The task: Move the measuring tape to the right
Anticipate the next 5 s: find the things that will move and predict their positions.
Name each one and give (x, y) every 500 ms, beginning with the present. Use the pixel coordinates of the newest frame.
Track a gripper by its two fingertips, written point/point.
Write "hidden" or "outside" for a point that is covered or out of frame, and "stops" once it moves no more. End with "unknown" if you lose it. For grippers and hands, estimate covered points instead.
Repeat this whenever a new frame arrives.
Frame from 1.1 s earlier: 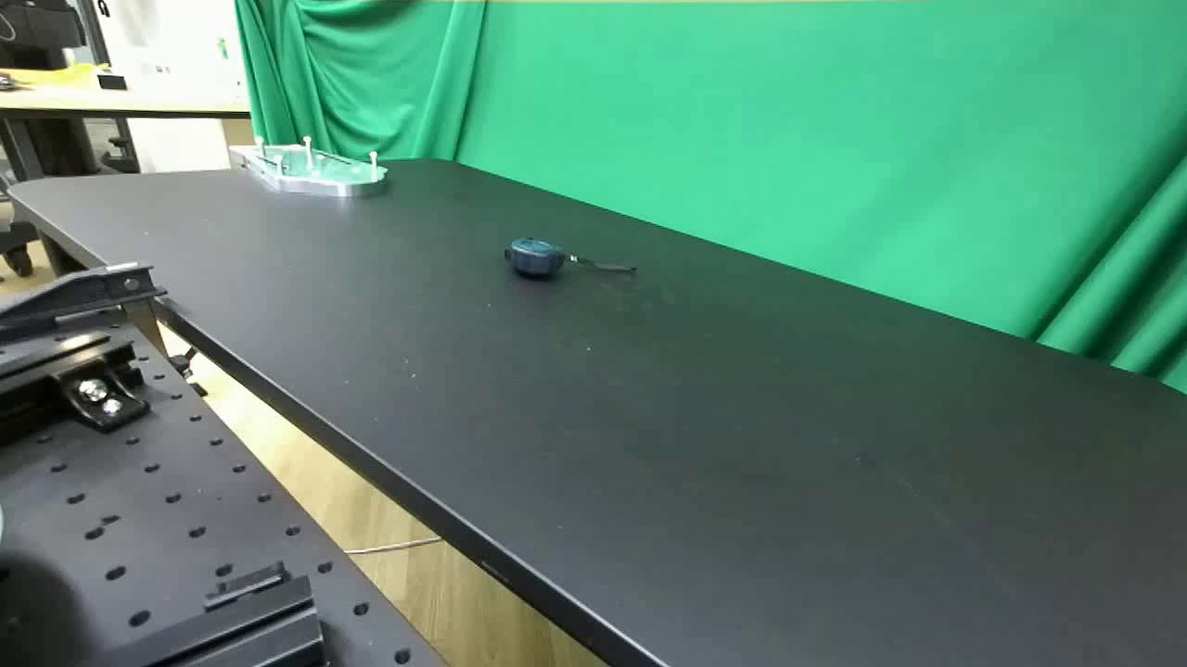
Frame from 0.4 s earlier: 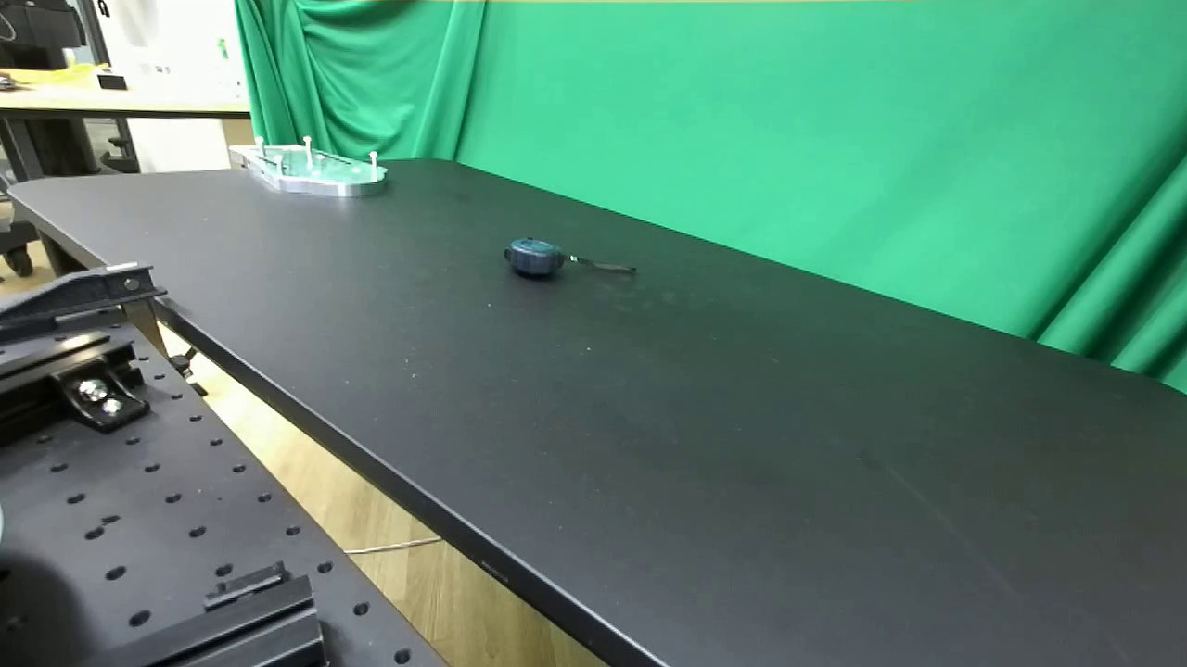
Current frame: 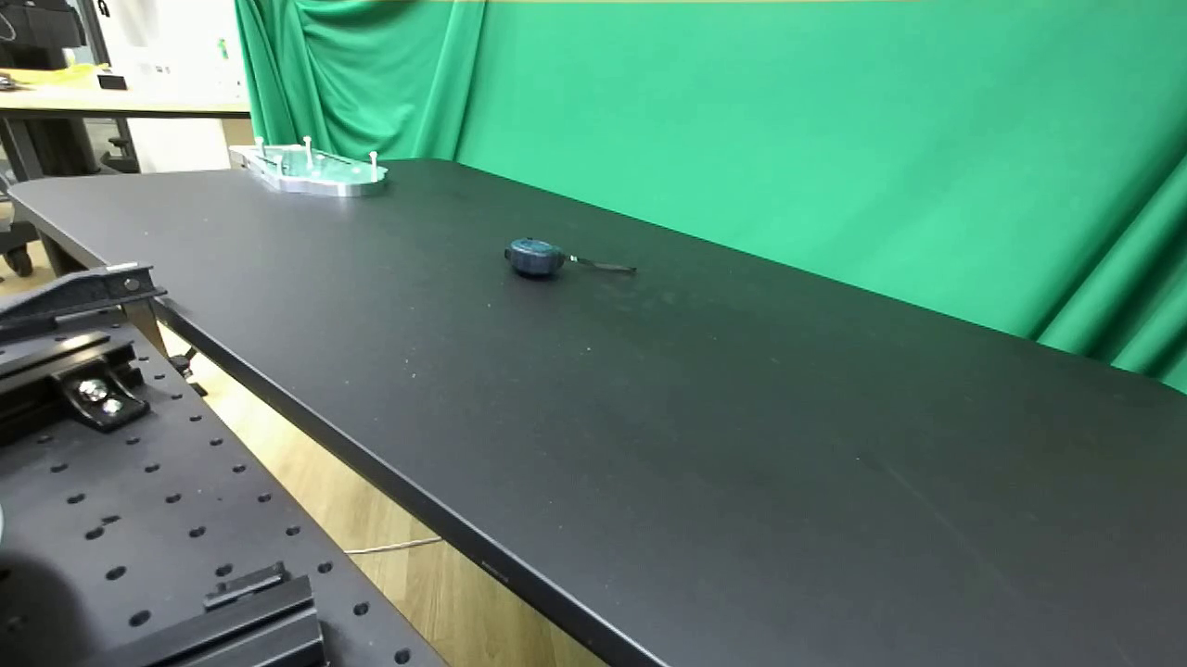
dark blue measuring tape: (536, 258) (536, 258) (536, 258) (536, 258) (536, 258) (536, 258) (536, 258) (540, 255) (558, 244) (577, 235) (610, 253)
black two-finger gripper: outside (561, 12)/(657, 20) (547, 107)/(631, 117) (510, 163)/(589, 179) (507, 181)/(586, 196) (500, 217)/(577, 230) (503, 238)/(569, 249) (510, 252)/(565, 263) (530, 240)/(583, 252) (551, 231)/(602, 244) (584, 249)/(634, 263)

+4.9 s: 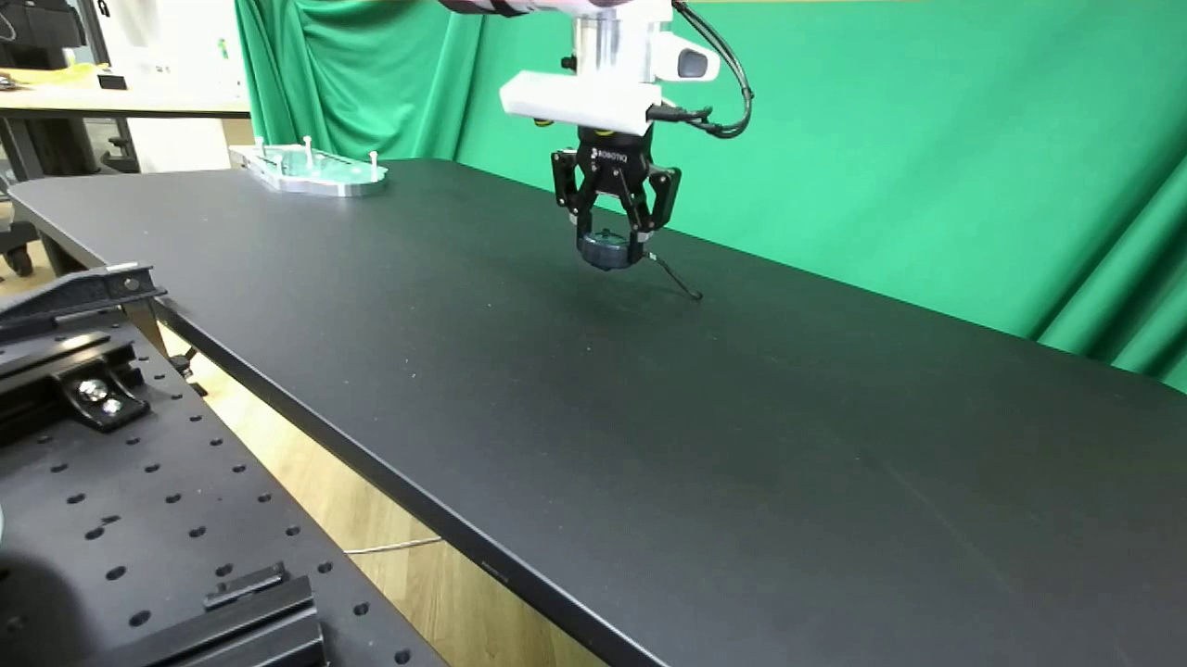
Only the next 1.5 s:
dark blue measuring tape: (608, 250) (622, 273) (628, 294) (627, 298)
black two-finger gripper: (582, 246)/(632, 259) (595, 267)/(646, 284) (600, 285)/(655, 302) (596, 269)/(667, 292)

